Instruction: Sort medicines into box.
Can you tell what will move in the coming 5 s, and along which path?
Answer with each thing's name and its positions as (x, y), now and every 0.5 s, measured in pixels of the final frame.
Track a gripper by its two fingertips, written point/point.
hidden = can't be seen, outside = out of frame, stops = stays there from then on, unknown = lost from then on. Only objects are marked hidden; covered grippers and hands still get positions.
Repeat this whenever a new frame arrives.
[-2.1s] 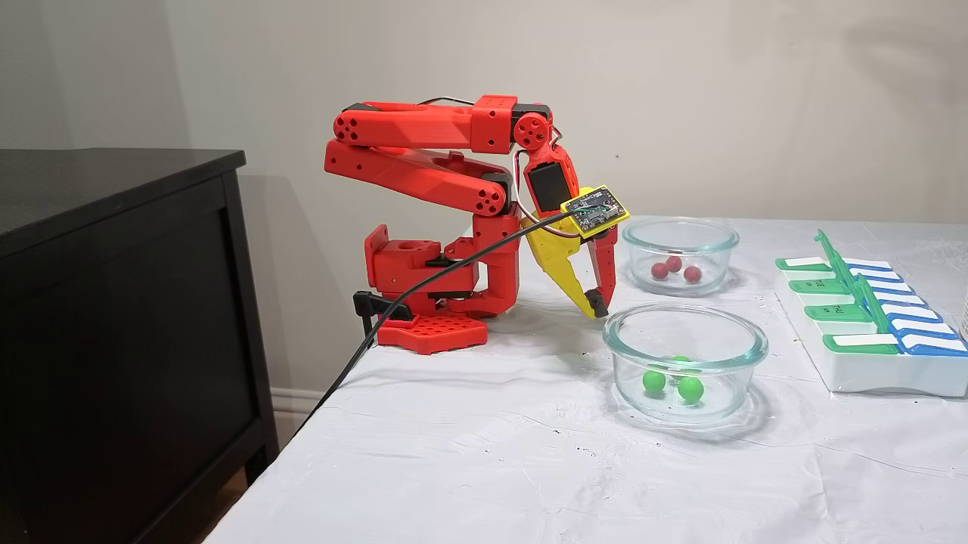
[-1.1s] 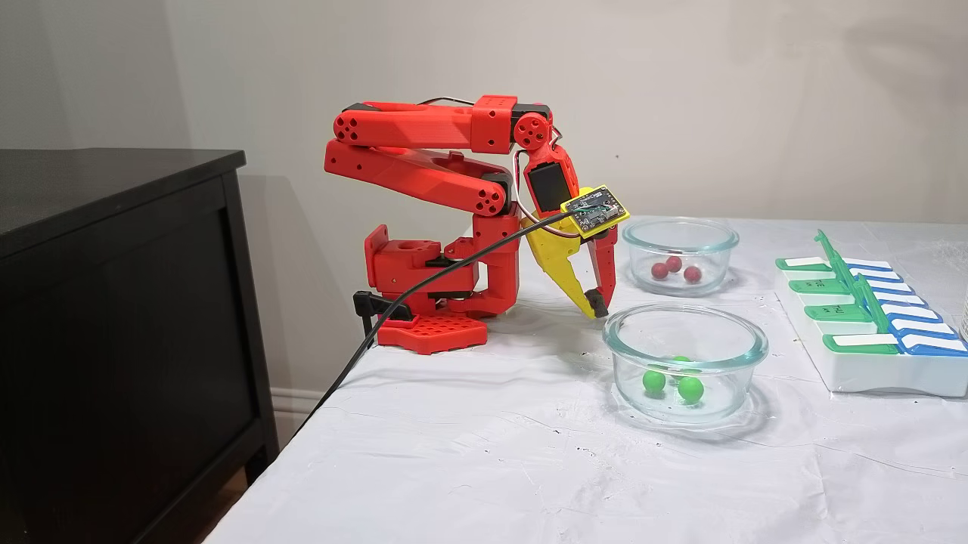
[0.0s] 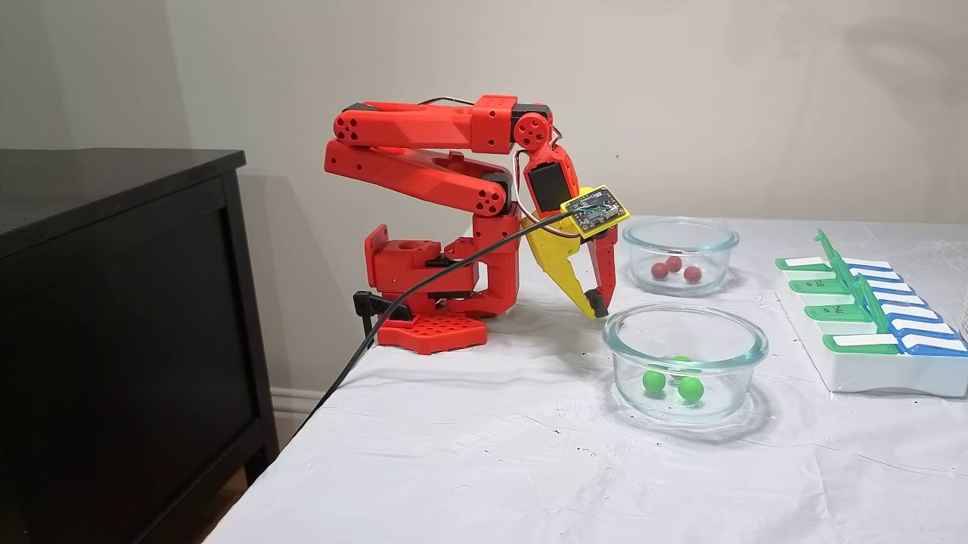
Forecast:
robot gripper: (593, 319)/(603, 314) (593, 319)/(603, 314) (593, 319)/(603, 314) (592, 319)/(603, 314) (599, 310)/(610, 305) (634, 247)/(645, 241) (650, 198)/(661, 192) (664, 208)/(676, 204) (674, 220)/(689, 217) (671, 240)/(692, 235) (671, 256)/(693, 250)

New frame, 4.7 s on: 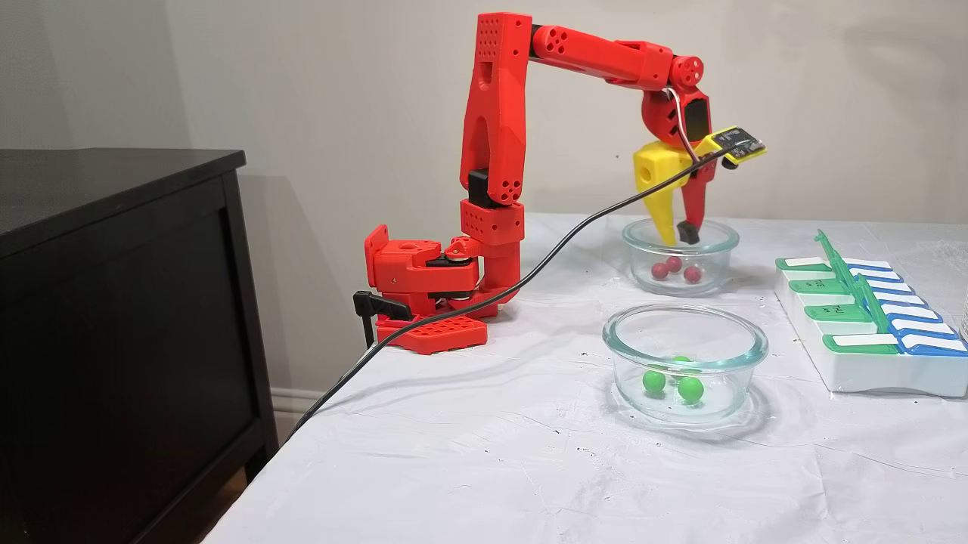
red ball: (673, 263) (665, 264) (665, 261) (664, 261) (670, 253) (676, 245) (701, 216) (765, 210) (803, 234) (789, 242) (792, 243)
robot gripper: (670, 248)/(693, 242) (672, 261)/(693, 255) (659, 251)/(682, 246) (643, 251)/(664, 246) (653, 249)/(673, 244) (662, 247)/(681, 241) (690, 222)/(709, 217) (753, 218)/(777, 212) (790, 241)/(816, 235) (777, 250)/(802, 245) (781, 251)/(806, 245)

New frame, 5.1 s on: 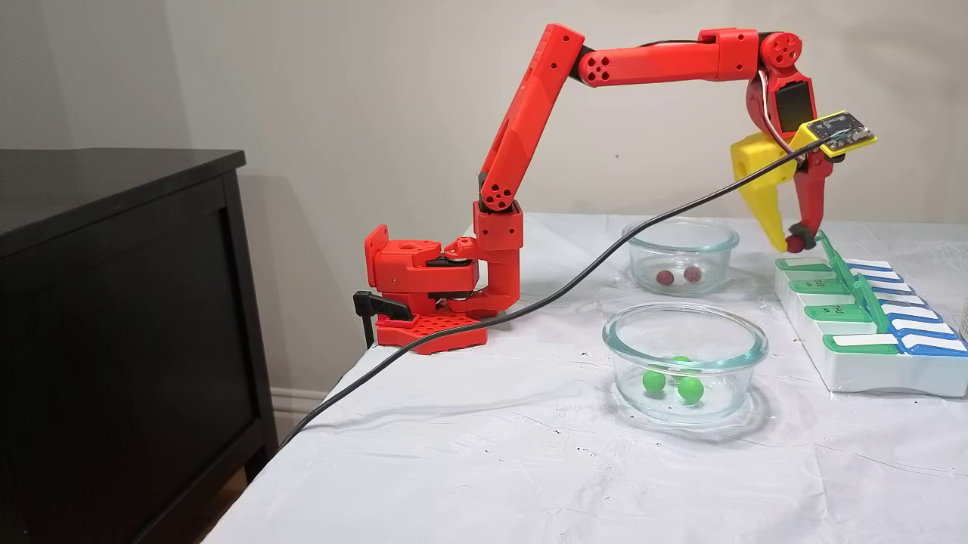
red ball: (693, 274) (693, 274) (693, 274) (693, 274) (693, 274) (693, 274) (693, 274) (693, 274) (695, 274) (690, 242) (770, 192)
robot gripper: (783, 251)/(808, 245) (792, 274)/(832, 260) (779, 268)/(812, 255) (722, 218)/(734, 215) (669, 227)/(679, 225) (675, 239)/(684, 236) (685, 260)/(693, 255) (688, 278)/(695, 269) (692, 281)/(699, 273) (682, 248)/(697, 243) (761, 201)/(782, 192)

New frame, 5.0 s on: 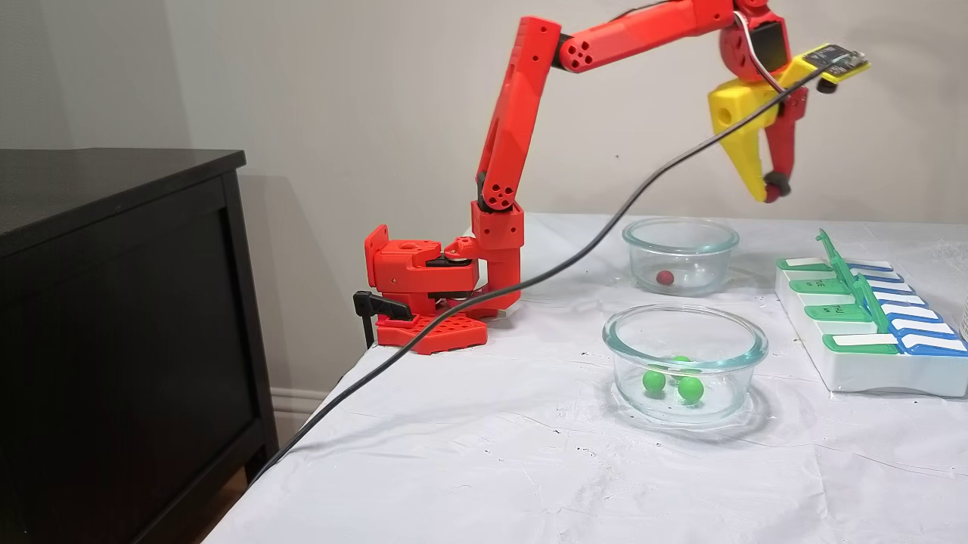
red ball: (770, 192) (827, 242) (809, 249) (811, 255) (817, 281) (841, 277) hidden hidden hidden hidden hidden
robot gripper: (761, 201)/(782, 192) (817, 251)/(841, 242) (799, 258)/(821, 249) (802, 264)/(821, 255) (808, 292)/(826, 283) (826, 285)/(847, 275) (799, 273)/(823, 265) (720, 225)/(735, 221) (670, 235)/(695, 232) (662, 253)/(688, 249) (662, 269)/(685, 263)

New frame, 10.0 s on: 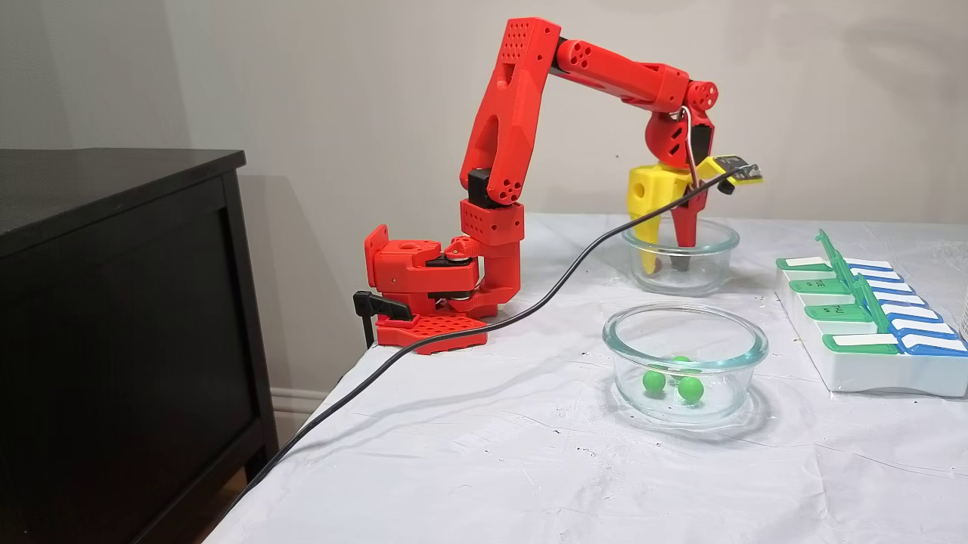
red ball: (653, 266) (653, 264) (650, 262) (671, 264) (706, 270) (705, 271) (705, 272) (706, 272) (709, 269) (708, 269) (688, 246)
robot gripper: (649, 274)/(682, 269) (644, 272)/(673, 267) (639, 268)/(662, 265) (638, 268)/(663, 265) (650, 272)/(680, 268) (671, 275)/(695, 270) (685, 278)/(704, 272) (695, 281)/(711, 275) (705, 278)/(717, 270) (703, 278)/(715, 270) (681, 253)/(695, 249)

